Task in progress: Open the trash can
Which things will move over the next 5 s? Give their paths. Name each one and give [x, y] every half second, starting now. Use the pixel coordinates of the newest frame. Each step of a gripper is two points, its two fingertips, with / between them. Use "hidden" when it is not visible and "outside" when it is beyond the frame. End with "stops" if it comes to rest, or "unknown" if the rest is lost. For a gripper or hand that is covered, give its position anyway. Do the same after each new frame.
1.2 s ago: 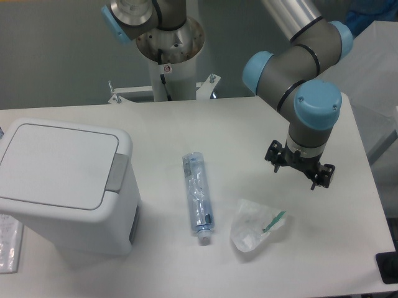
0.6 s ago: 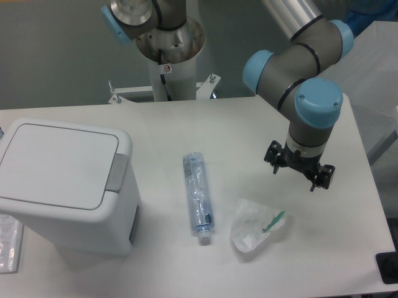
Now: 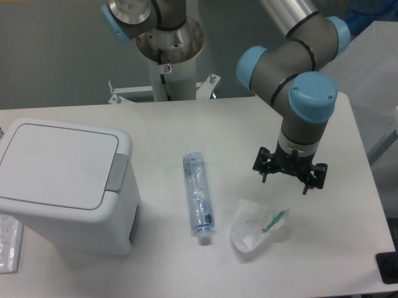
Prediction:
white trash can lid: [57, 165] [57, 165] [57, 165] [57, 165] [57, 165] [57, 165] [57, 165] [57, 165] [57, 165] [57, 165] [17, 146]
gripper: [305, 189]/[268, 178] [285, 194]/[246, 185] [258, 192]/[216, 184] [212, 181]/[166, 164] [171, 186]/[125, 166] [170, 190]/[126, 171] [159, 192]/[116, 172] [159, 192]/[117, 172] [162, 192]/[119, 174] stops

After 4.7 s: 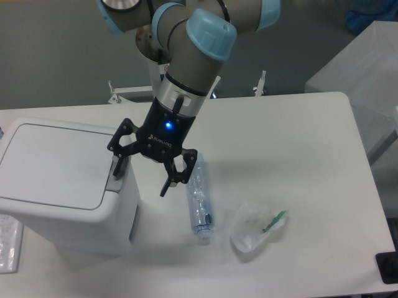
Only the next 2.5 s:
white trash can lid: [57, 165] [10, 143] stops
gripper: [160, 193]/[118, 174] [160, 194]/[118, 175] [161, 193]/[117, 174] [195, 208]/[148, 192] [276, 216]/[231, 211] [316, 208]/[275, 198]

